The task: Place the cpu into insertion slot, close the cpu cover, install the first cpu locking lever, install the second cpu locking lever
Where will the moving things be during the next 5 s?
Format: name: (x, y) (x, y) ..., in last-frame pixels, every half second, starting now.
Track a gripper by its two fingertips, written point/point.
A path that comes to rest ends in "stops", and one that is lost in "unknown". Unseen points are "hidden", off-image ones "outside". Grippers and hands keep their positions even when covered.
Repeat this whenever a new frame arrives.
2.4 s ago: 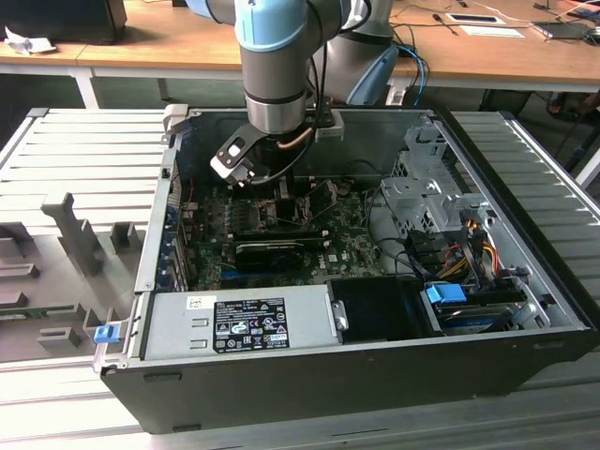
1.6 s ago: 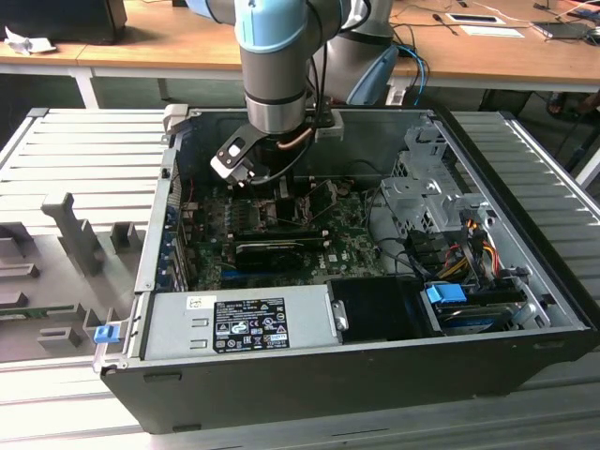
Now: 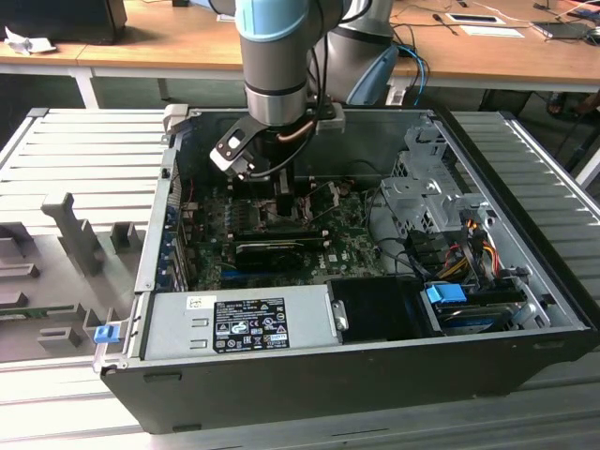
gripper: (285, 217)/(283, 201) (285, 213)/(284, 205) (284, 207)/(284, 207) (284, 206)/(284, 206) (287, 206)/(287, 205) (290, 205)/(290, 204) (291, 203)/(290, 203) (291, 200)/(291, 200) (291, 197)/(291, 196) stops

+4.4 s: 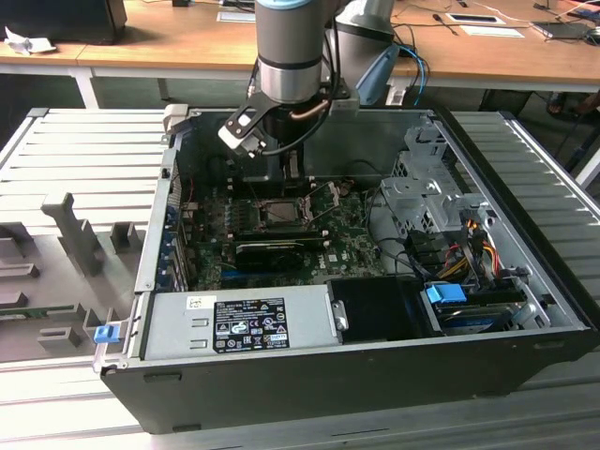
gripper: (291, 196)/(291, 195) (291, 195)/(291, 195) (291, 195)/(291, 195) (291, 194)/(291, 194) (292, 192)/(292, 192) (294, 191)/(294, 191) (296, 189)/(296, 189) (298, 186)/(298, 186) (300, 186)/(300, 186) (305, 186)/(305, 185) (309, 186)/(309, 185)

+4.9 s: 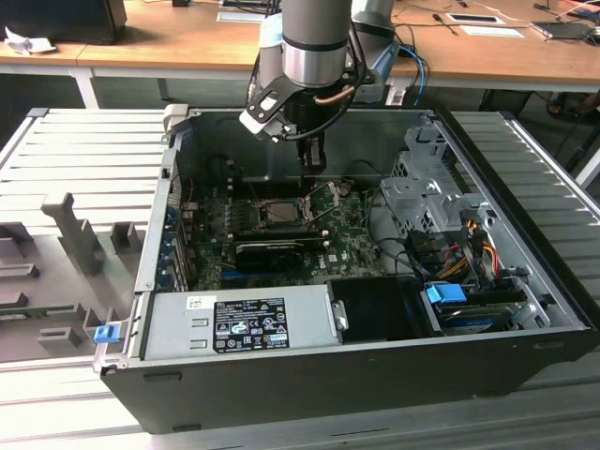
gripper: (308, 186)/(308, 185) (313, 186)/(313, 185) (320, 185)/(320, 185) (325, 186)/(325, 186) (329, 189)/(328, 189) (335, 190)/(334, 190) (343, 190)/(343, 190) (347, 190)/(347, 190) (350, 193)/(350, 193) (344, 195)/(344, 194) (342, 195)/(342, 194)

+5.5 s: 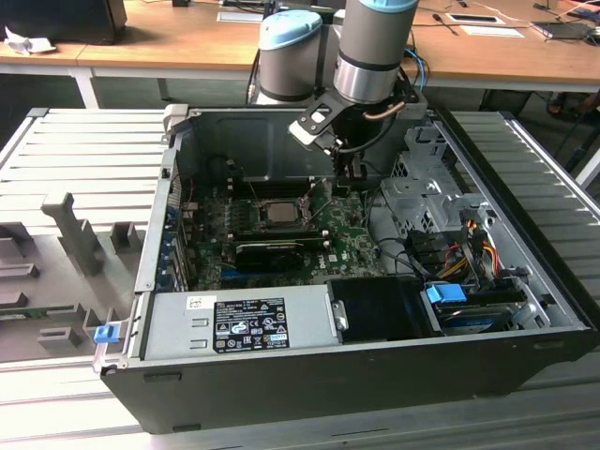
gripper: (339, 195)/(339, 194) (334, 195)/(334, 195) (329, 195)/(329, 195) (328, 195)/(328, 195) (327, 195)/(327, 195) (326, 195)/(326, 195) (324, 195)/(324, 195) (322, 195)/(322, 195) stops

